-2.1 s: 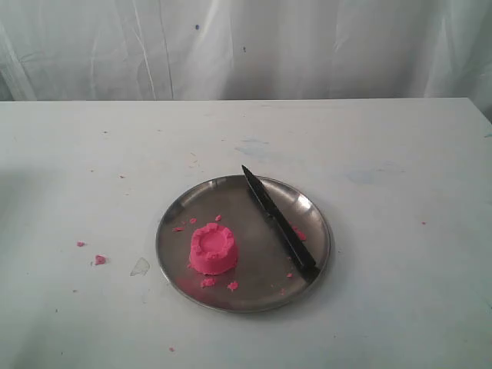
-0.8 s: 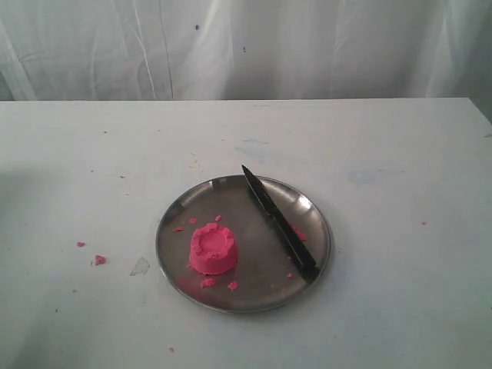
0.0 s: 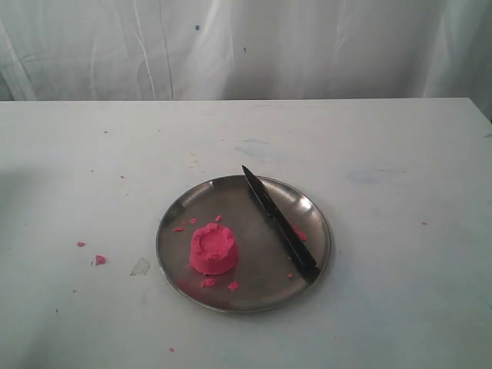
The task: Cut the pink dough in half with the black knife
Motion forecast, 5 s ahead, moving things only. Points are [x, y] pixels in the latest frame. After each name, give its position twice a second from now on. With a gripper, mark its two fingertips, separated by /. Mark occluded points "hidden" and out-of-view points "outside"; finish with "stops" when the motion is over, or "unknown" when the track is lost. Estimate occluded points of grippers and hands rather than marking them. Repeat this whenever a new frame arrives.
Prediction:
black knife: [281, 221] [281, 221] [281, 221] [281, 221] [281, 221] [279, 221] [278, 221] [290, 236] [296, 259] stops
robot's right gripper: outside [408, 172]/[408, 172] [296, 206]/[296, 206] [282, 234]/[290, 230] [278, 246]/[297, 236] [286, 256]/[305, 245] [288, 253]/[301, 246] [329, 293]/[343, 284] [323, 303]/[337, 294] [324, 305]/[337, 295] [320, 300]/[335, 289]

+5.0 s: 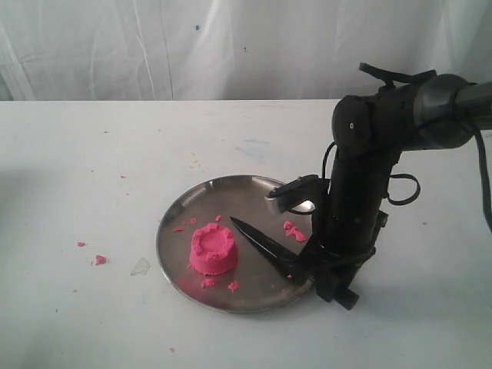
black knife: [294, 261] [294, 261] [294, 261] [294, 261] [294, 261] [294, 261] [298, 257] [301, 241] [285, 181] [256, 102] [248, 66]
robot's right gripper: [320, 300]/[335, 289] [314, 267]/[331, 255] [448, 196]/[474, 185] [416, 221]/[441, 221] [329, 238]/[346, 247] [324, 271]/[341, 281] [323, 288]/[337, 296] [325, 285]/[332, 288] [316, 228]/[322, 232] [276, 169]/[282, 167] [320, 145]/[328, 133]

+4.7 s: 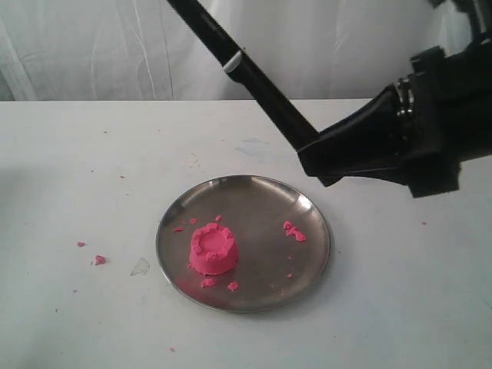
black knife: [243, 72] [251, 63] [267, 62] [304, 87] [318, 107] [324, 131] [333, 126] [326, 136] [297, 181] [264, 236] [262, 247]
pink dough: [213, 249] [213, 249] [213, 249] [213, 249] [213, 249] [213, 249] [215, 248] [221, 243] stops
robot's left gripper: outside outside outside [146, 196]/[148, 198] [122, 194]/[124, 196] [163, 246]/[164, 248] [185, 246]/[187, 248] [200, 236]/[202, 238] [203, 205]/[205, 208] [203, 205]/[205, 208] [203, 215]/[204, 217]
robot's right gripper: [301, 156]/[308, 147] [321, 142]/[329, 130] [324, 144]/[332, 132] [356, 160]/[369, 151] [349, 181]/[361, 174] [360, 191]/[372, 186] [361, 189]/[374, 184] [363, 189]/[376, 184] [313, 231]/[324, 225] [305, 276]/[315, 267] [303, 286]/[312, 276]

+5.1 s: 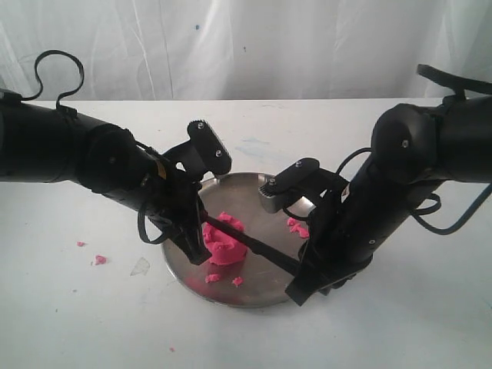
robot's left gripper: [203, 215]/[204, 218] [203, 215]/[204, 217] [205, 187]/[206, 189] [194, 197]/[196, 199] [193, 210]/[195, 212] [193, 212]/[195, 214] [193, 212]/[195, 214] [193, 212]/[195, 214] [193, 213]/[195, 215] [192, 215]/[194, 217] [190, 183]/[192, 185]

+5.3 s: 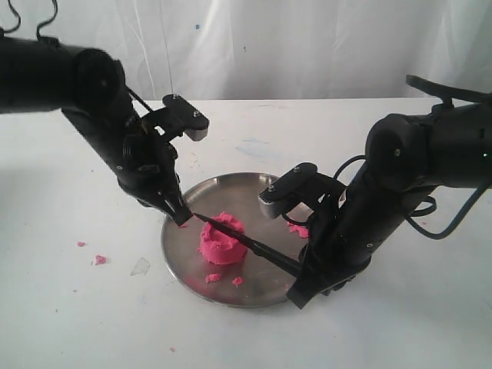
robot's left gripper: [171, 205]/[173, 207] [191, 186]/[193, 187] [226, 186]/[227, 187] [200, 195]/[201, 196] [204, 204]/[206, 204] [204, 203]/[206, 204] [202, 210]/[204, 211] [203, 211]/[204, 211] [202, 214]/[204, 214] stops

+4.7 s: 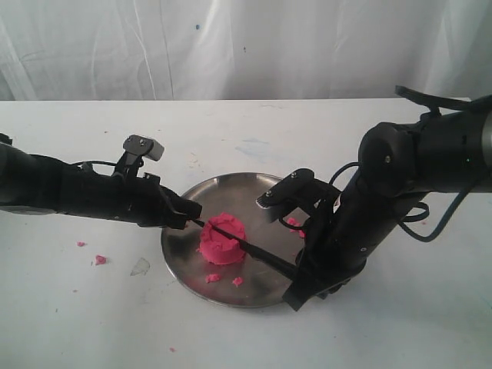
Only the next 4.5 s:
black knife: [258, 253] [257, 255] [256, 257] [255, 259] [255, 260] [254, 262] stops
robot's left gripper: [202, 216]/[203, 216] [202, 216]/[203, 217] [201, 218]/[203, 218] [200, 221]/[202, 221] [199, 223]/[201, 224] [199, 224]/[200, 225] stops
robot's right gripper: [301, 292]/[310, 282] [301, 297]/[310, 287] [300, 297]/[309, 287] [300, 297]/[309, 287] [300, 298]/[309, 287] [300, 299]/[309, 288] [299, 305]/[308, 295] [298, 304]/[307, 294] [299, 309]/[308, 299] [298, 309]/[307, 299]

